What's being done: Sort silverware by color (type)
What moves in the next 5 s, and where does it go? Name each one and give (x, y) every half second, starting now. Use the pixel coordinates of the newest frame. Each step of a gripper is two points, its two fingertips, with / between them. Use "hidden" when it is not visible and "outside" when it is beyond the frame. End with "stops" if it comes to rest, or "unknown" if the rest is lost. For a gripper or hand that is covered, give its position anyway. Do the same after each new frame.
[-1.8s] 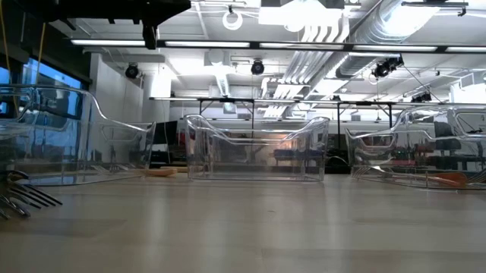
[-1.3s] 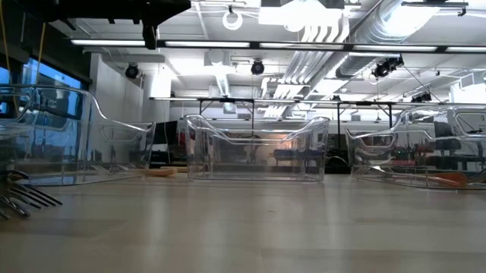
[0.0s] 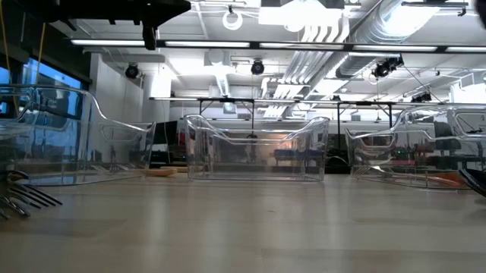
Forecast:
metal fork with colored handle: hidden (337, 18) (300, 20) (309, 36) (377, 90) (425, 135) (432, 157) (427, 172) (425, 177) stops
robot's left gripper: (191, 6)/(191, 6) (191, 0)/(191, 0) outside outside outside outside outside outside outside stops
robot's right gripper: outside (312, 33)/(312, 33) (296, 21)/(296, 21) (295, 20)/(295, 20) (386, 92)/(386, 92) (427, 139)/(427, 139) (427, 158)/(427, 158) (422, 156)/(433, 158) (358, 82)/(365, 93) (295, 1)/(294, 15) (291, 2)/(290, 17)

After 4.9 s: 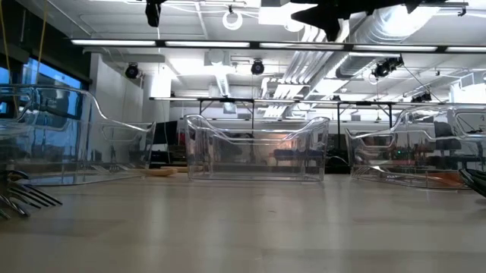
robot's right gripper: (291, 3)/(290, 17) (291, 3)/(290, 17) (291, 3)/(290, 17) (291, 3)/(290, 17) (291, 3)/(290, 17) (292, 8)/(291, 22) (292, 10)/(292, 24) (294, 20)/(294, 33) stops

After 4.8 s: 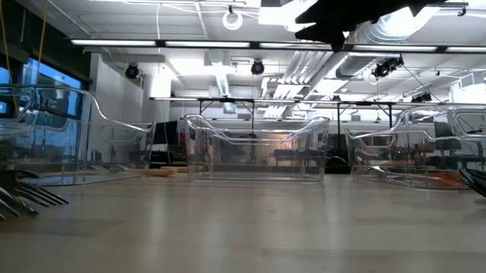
teal-handled spoon: hidden hidden (14, 33) (11, 179) (9, 193) (25, 212) (34, 223) (34, 223) hidden hidden hidden
black fork: (28, 191) (28, 191) (28, 191) (33, 190) (40, 189) stops
robot's left gripper: outside outside outside (97, 40)/(97, 40) (88, 27)/(88, 27) outside outside outside outside outside outside
robot's right gripper: (295, 24)/(295, 36) (295, 24)/(295, 36) (295, 24)/(295, 37) (295, 24)/(295, 37) (296, 25)/(296, 37) (299, 32)/(299, 45) (307, 49)/(307, 59) (309, 51)/(308, 61) (311, 53)/(310, 64) (311, 53)/(310, 64) (315, 48)/(310, 58)

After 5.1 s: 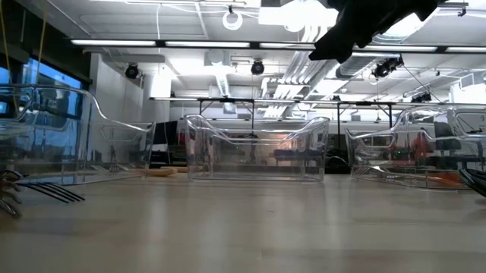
teal-handled spoon: hidden (197, 15) (195, 15) (200, 15) (200, 15) (220, 25) (248, 37) (254, 49) (251, 52) (275, 56) (285, 69)
robot's left gripper: outside (210, 3)/(210, 3) (199, 6)/(199, 6) (204, 11)/(204, 11) (204, 11)/(204, 11) (213, 26)/(213, 26) (249, 41)/(249, 41) (256, 53)/(256, 53) (255, 55)/(256, 53) (227, 53)/(231, 45) (181, 5)/outside
robot's right gripper: (315, 47)/(310, 57) (310, 31)/(305, 45) (290, 3)/(291, 20) (291, 1)/(291, 17) outside/(290, 16) outside/(277, 14) (251, 22)/(255, 38) (249, 36)/(253, 47) (252, 44)/(252, 44) (274, 49)/(274, 49) (278, 54)/(278, 54)

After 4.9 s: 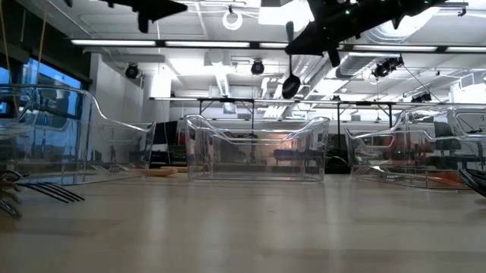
teal-handled spoon: (290, 61) (264, 102) (265, 134) (260, 162) (253, 173) stops
robot's left gripper: (187, 7)/outside (175, 8)/outside (175, 9)/outside (175, 9)/outside (175, 9)/outside (175, 11)/(178, 0) (177, 8)/outside (177, 9)/outside outside outside outside
robot's right gripper: (286, 52)/(286, 52) (253, 96)/(253, 96) (250, 139)/(250, 139) (248, 152)/(249, 152) (248, 146)/(250, 149) (266, 64)/(268, 76) (277, 7)/(275, 24) (277, 7)/(275, 25) (276, 10)/(275, 27) (277, 21)/(276, 37) (277, 27)/(277, 42)

